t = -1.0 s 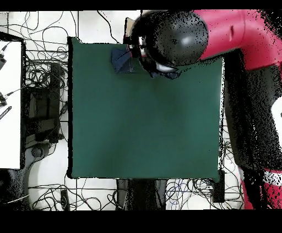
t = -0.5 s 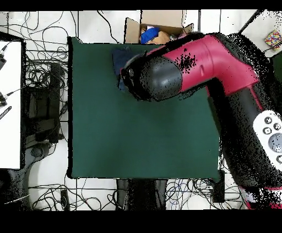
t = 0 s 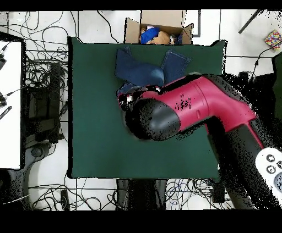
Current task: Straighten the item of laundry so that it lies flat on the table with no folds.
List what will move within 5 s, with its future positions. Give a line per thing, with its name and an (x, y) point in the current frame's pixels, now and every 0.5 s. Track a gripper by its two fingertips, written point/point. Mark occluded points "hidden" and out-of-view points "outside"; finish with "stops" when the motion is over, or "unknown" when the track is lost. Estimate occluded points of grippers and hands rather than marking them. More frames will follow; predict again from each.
gripper: (139, 91)/(139, 91) (134, 95)/(134, 95) (115, 92)/(115, 92) (115, 87)/(115, 87) (122, 85)/(123, 85) (120, 83)/(129, 81) (121, 80)/(130, 79) (123, 81)/(132, 79) (126, 84)/(134, 83) (123, 84)/(131, 83) (116, 90)/(124, 89)

